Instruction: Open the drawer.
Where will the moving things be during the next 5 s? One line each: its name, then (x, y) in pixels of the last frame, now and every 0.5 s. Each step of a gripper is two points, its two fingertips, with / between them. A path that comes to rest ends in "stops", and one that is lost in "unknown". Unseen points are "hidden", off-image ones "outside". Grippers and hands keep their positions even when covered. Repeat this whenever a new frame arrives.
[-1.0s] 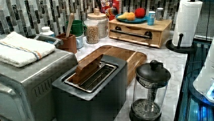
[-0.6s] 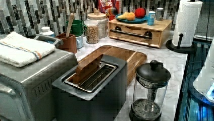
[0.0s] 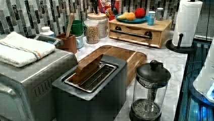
black robot gripper: (97, 14)/(112, 11) (108, 21)/(120, 17) (124, 22)/(135, 18) (128, 23)/(138, 19) (123, 24)/(133, 20) (119, 27)/(128, 22) (119, 33)/(128, 27) (120, 41)/(129, 35) (119, 41)/(128, 36) (117, 40)/(128, 35) (115, 39)/(127, 34)

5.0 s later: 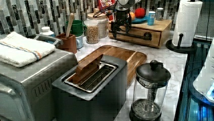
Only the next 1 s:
wooden drawer with black handle: (138, 32) (133, 37) (129, 41)
black robot gripper: (115, 39)/(127, 34) (104, 46)/(117, 40) (97, 51)/(110, 44)

